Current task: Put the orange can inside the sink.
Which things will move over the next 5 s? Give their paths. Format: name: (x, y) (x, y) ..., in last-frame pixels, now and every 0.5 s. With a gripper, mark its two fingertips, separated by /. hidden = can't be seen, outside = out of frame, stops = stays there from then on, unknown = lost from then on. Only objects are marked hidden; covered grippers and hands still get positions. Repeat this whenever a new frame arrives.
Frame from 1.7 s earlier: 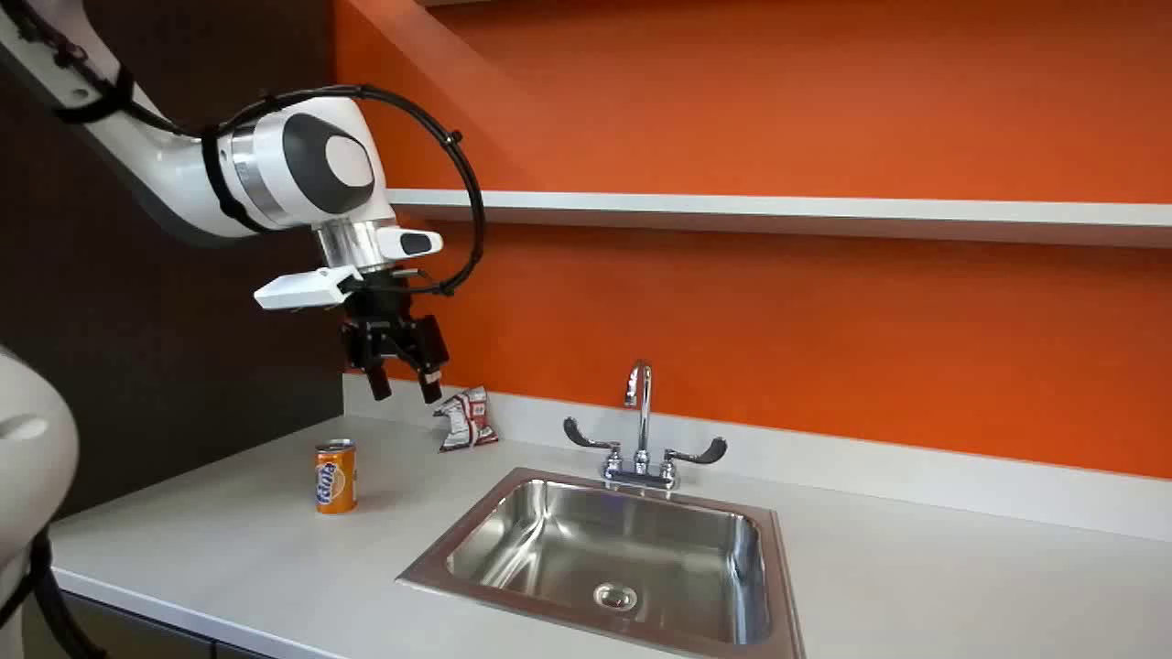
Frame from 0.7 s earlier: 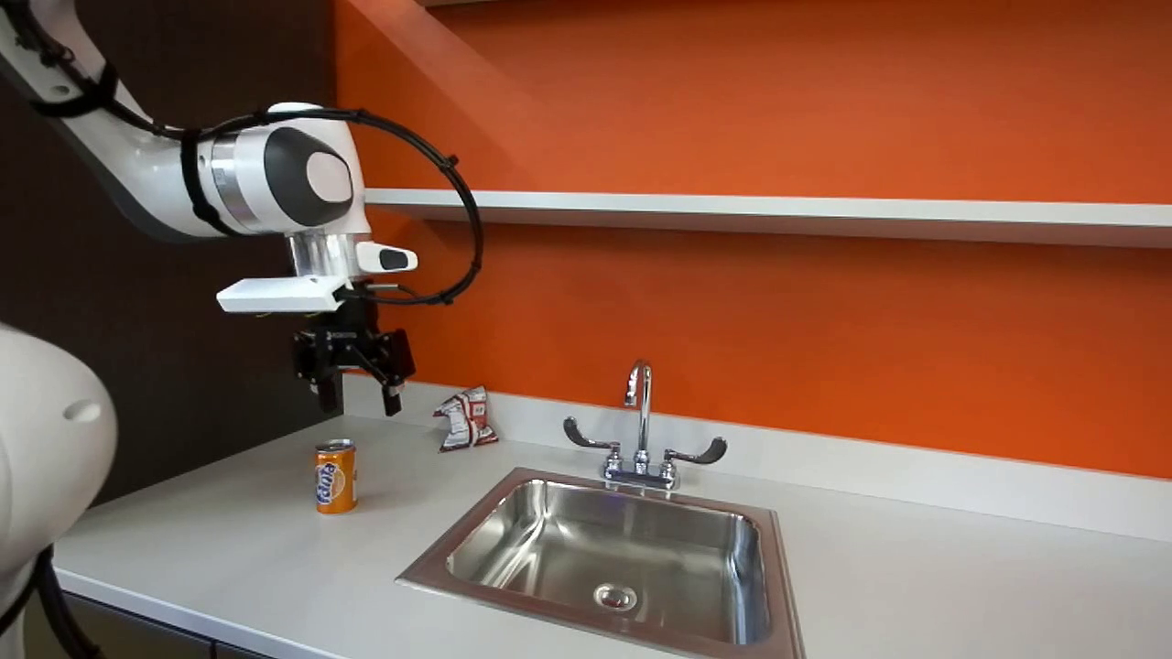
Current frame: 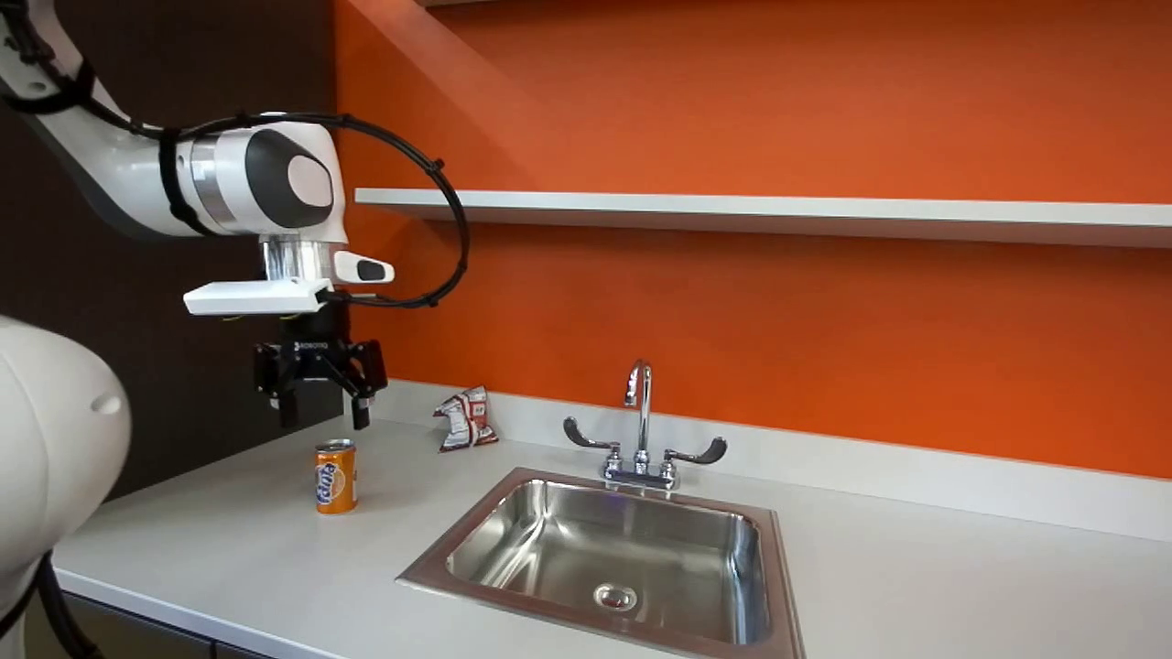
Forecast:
gripper: (364, 424)/(296, 425) (343, 444)/(272, 447) (349, 452)/(282, 453) (355, 460)/(292, 460) (351, 461)/(290, 461) (353, 461)/(293, 461) (356, 461)/(296, 460) (358, 462)/(300, 461) (361, 462)/(303, 461) (355, 467)/(316, 466) (358, 466)/(319, 465)

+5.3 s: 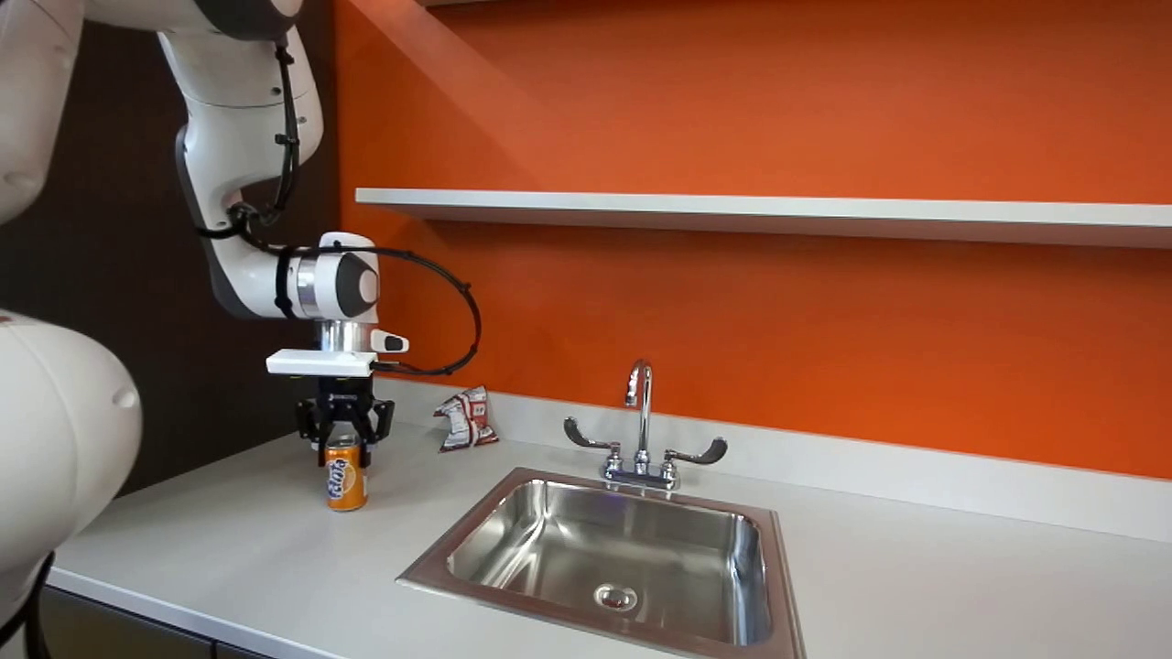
orange soda can: (346, 474) (367, 460) (387, 447) (414, 443) (453, 459) (482, 479) (499, 498) (510, 514) (519, 530) (530, 546) (537, 558)
gripper: (366, 463)/(328, 463) (372, 435)/(335, 435) (389, 425)/(353, 425) (433, 431)/(398, 429) (470, 448)/(437, 442) (502, 471)/(470, 461) (518, 491)/(488, 479) (520, 514)/(491, 500) (531, 526)/(504, 511) (544, 541)/(519, 525) (548, 555)/(524, 539)

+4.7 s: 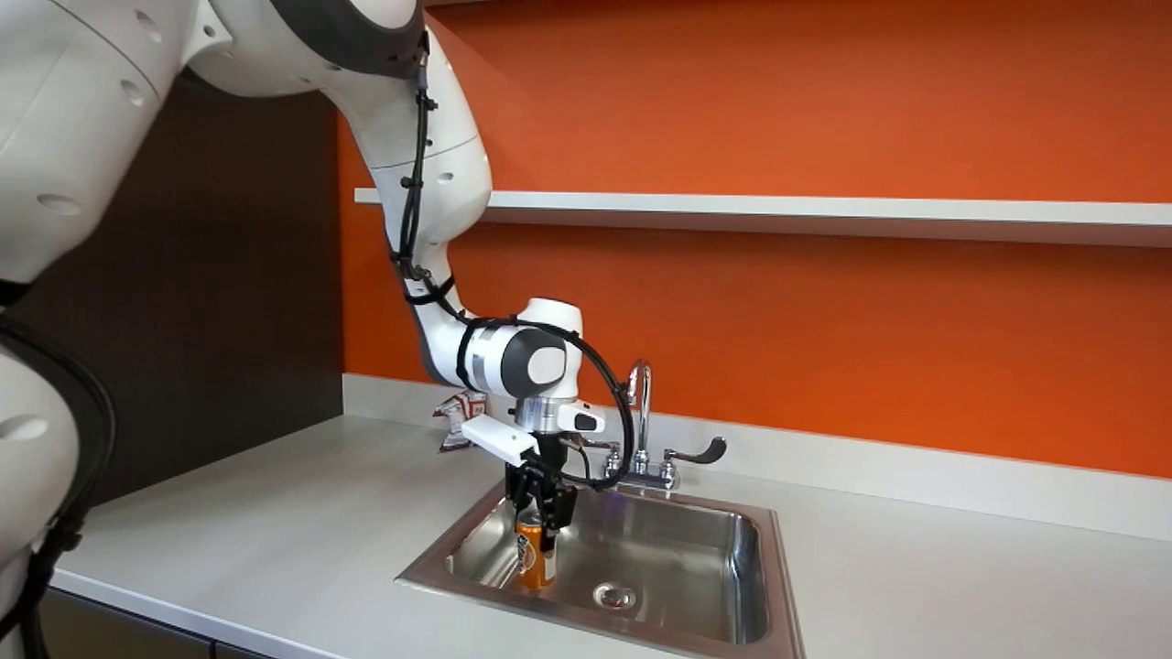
gripper: (547, 549)/(522, 533) (549, 560)/(525, 543) (551, 568)/(527, 551) (551, 572)/(528, 555) (554, 573)/(526, 552) (558, 572)/(522, 547) (559, 568)/(523, 543) (561, 556)/(525, 531) (562, 540)/(523, 518) (553, 525)/(510, 507) (531, 511)/(485, 495)

